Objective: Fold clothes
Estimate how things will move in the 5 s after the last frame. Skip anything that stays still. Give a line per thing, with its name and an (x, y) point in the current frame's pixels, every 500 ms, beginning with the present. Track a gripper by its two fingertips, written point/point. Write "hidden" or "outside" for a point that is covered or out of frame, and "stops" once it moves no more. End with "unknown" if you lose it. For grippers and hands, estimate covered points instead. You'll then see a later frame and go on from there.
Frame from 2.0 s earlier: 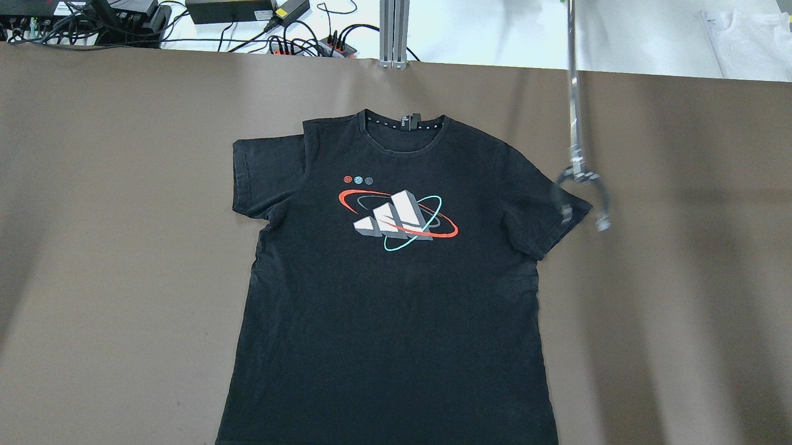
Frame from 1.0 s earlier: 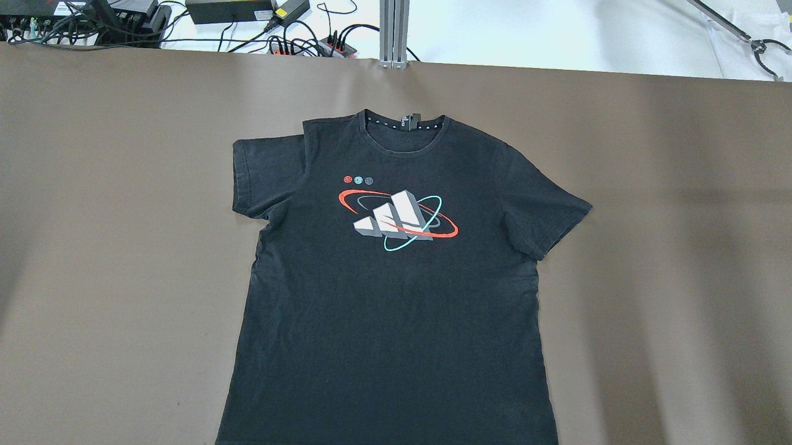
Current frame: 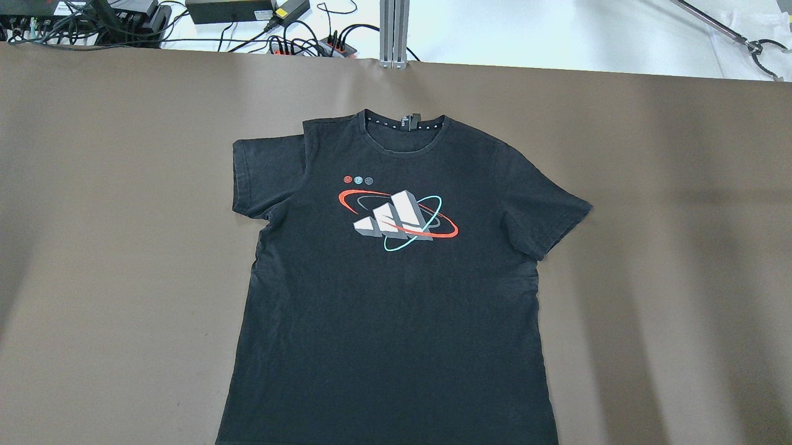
robot's right gripper: outside (700, 150)/(744, 144) (613, 184)/(649, 185) (599, 197)/(633, 199) (584, 202)/(617, 203) (573, 203)/(604, 204) (574, 203)/(599, 204) (579, 204)/(593, 204) (582, 203)/(582, 203) (542, 193)/(542, 193) (471, 199)/(472, 199)

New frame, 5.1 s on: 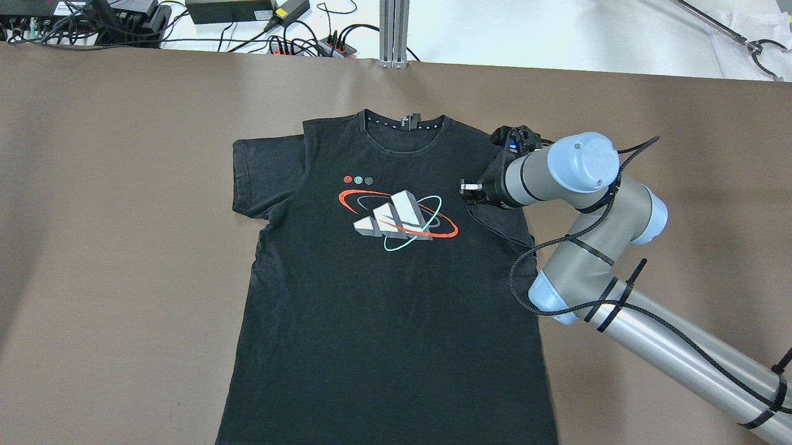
robot's left gripper: outside outside outside outside outside/(11, 88) (121, 84)/(159, 96) (200, 117)/(224, 125) (219, 139)/(238, 146) (225, 142)/(240, 147) stops
robot's right gripper: (467, 199)/(467, 199) (467, 187)/(467, 187) (466, 186)/(467, 186) (449, 184)/(479, 190) (449, 184)/(487, 192) stops

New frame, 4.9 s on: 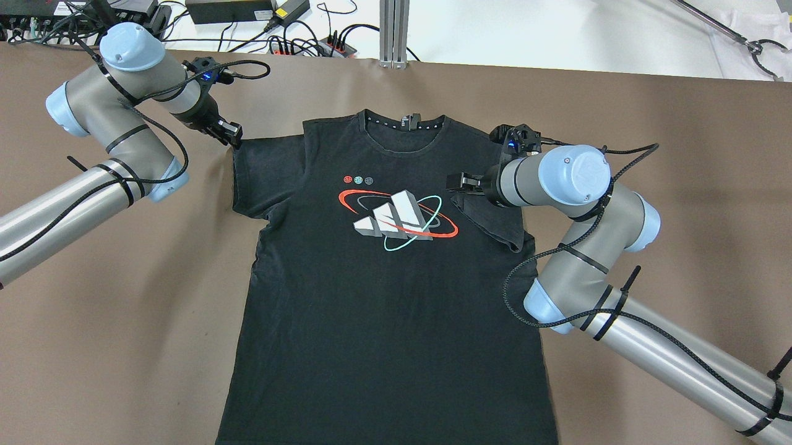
robot's left gripper: (229, 143)/(240, 147) (232, 147)/(242, 150) (237, 149)/(238, 149) (229, 148)/(229, 148) (219, 155)/(219, 155) (208, 163)/(209, 163) (231, 170)/(231, 170) (276, 190)/(277, 190) (321, 190)/(321, 190) (334, 188)/(334, 188) (348, 177)/(349, 177)
robot's right gripper: (452, 186)/(490, 193) (452, 185)/(490, 192) (457, 190)/(495, 197) (457, 195)/(496, 201) (460, 197)/(499, 203) (460, 197)/(499, 203) (462, 199)/(501, 204) (465, 200)/(504, 206) (470, 203)/(508, 209) (472, 205)/(511, 211) (471, 210)/(509, 215)

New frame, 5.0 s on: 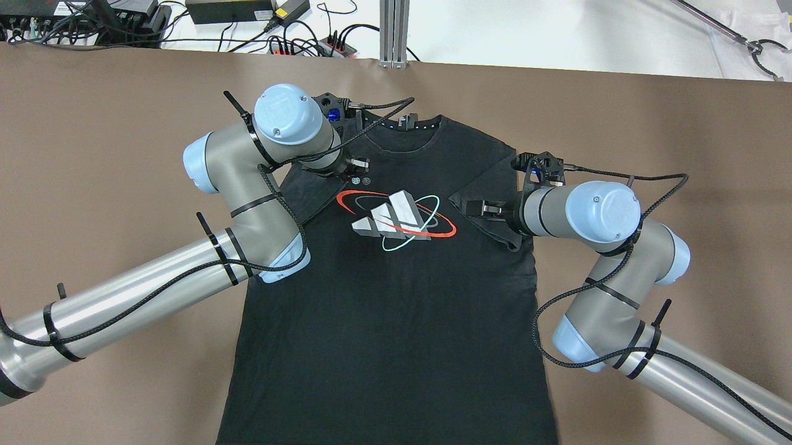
robot's left gripper: (348, 177)/(349, 177) (341, 178)/(347, 178) (319, 181)/(355, 179) (293, 238)/(336, 233) (284, 270)/(328, 261) (263, 283)/(308, 274) (254, 285)/(299, 276) (253, 286)/(298, 277) (251, 284)/(296, 275) (249, 301)/(295, 294) (224, 385)/(271, 377)
robot's right gripper: (471, 210)/(509, 215) (469, 214)/(507, 219) (471, 212)/(509, 219) (518, 257)/(559, 277) (542, 345)/(582, 379) (550, 415)/outside (549, 439)/outside outside outside outside outside

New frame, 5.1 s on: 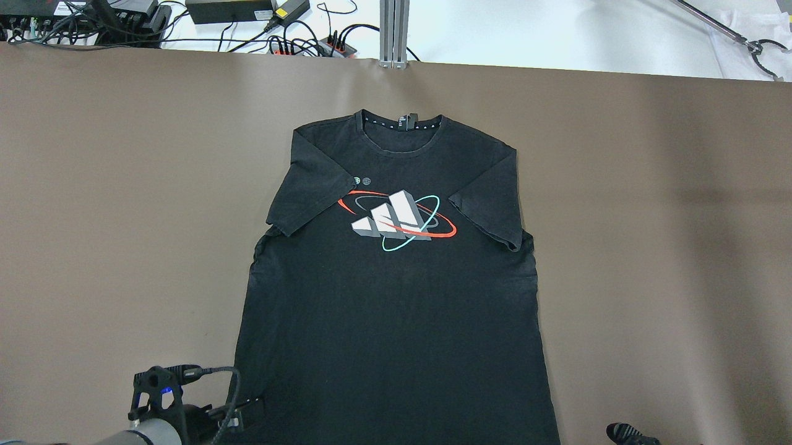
black printed T-shirt: (394, 288) (394, 288) (394, 288) (394, 288) (394, 288) (394, 288) (394, 288) (395, 265) (397, 236) (397, 226) (399, 219)
robot's left gripper: (217, 406)/(264, 397) (209, 443)/(249, 436) (216, 444)/(242, 440) outside outside outside outside (255, 363)/(256, 363) (259, 246)/(260, 245) (243, 202)/(245, 202) (233, 186)/(234, 185)
robot's right gripper: outside outside outside outside outside outside outside (563, 395)/(564, 396) (552, 273)/(553, 274) (570, 231)/(570, 231) (587, 192)/(587, 192)

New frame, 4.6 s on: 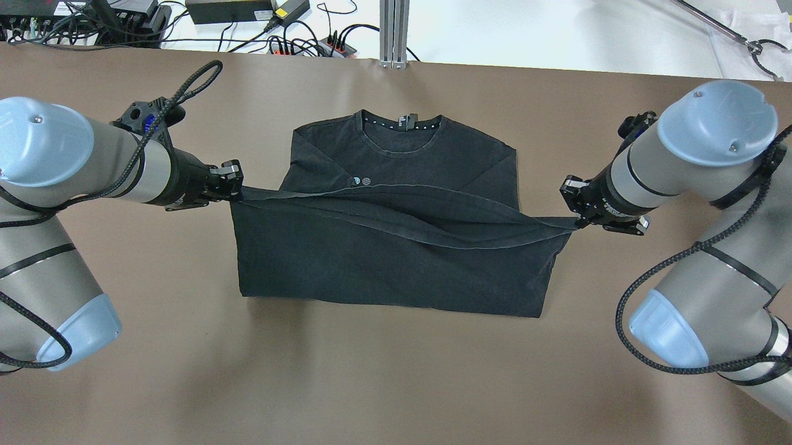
black printed T-shirt: (397, 224) (400, 217) (402, 210) (400, 204) (394, 198) (384, 187) stops
robot's left gripper: (239, 195)/(240, 195) (237, 181)/(238, 180) (267, 146)/(269, 145) (277, 135)/(278, 134) (269, 123)/(270, 122) (251, 117)/(253, 116) (239, 120)/(266, 109) (247, 114)/(283, 98) (254, 116)/(289, 99) stops
robot's right gripper: (580, 220)/(580, 221) (580, 180)/(581, 181) (572, 162)/(573, 163) (560, 157)/(561, 157) (552, 152)/(552, 152) (543, 130)/(545, 131) (519, 110)/(546, 122) (510, 148)/(537, 160) (507, 171)/(531, 183) (502, 186)/(517, 195) (497, 183)/(511, 192)

